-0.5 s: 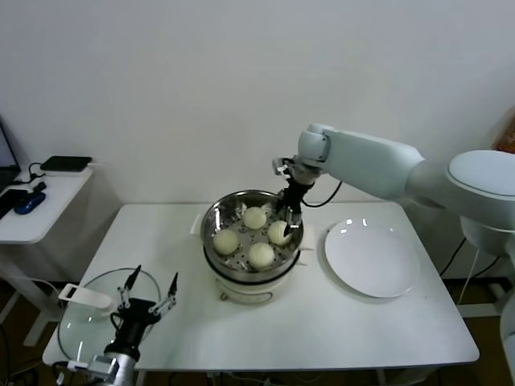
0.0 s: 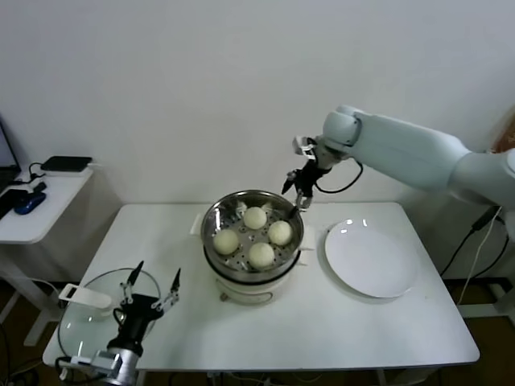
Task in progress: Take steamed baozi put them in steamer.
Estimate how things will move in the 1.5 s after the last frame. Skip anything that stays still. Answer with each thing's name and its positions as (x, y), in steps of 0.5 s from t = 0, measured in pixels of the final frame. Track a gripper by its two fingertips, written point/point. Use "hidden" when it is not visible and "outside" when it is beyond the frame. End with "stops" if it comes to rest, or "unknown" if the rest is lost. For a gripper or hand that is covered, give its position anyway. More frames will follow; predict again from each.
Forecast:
robot's left gripper: (142, 258)/(178, 265) (149, 258)/(185, 265) (155, 257)/(192, 265) (150, 259)/(187, 265)
robot's right gripper: (283, 195)/(288, 219) (299, 175)/(297, 202) (327, 159)/(311, 184) (357, 180)/(330, 196)

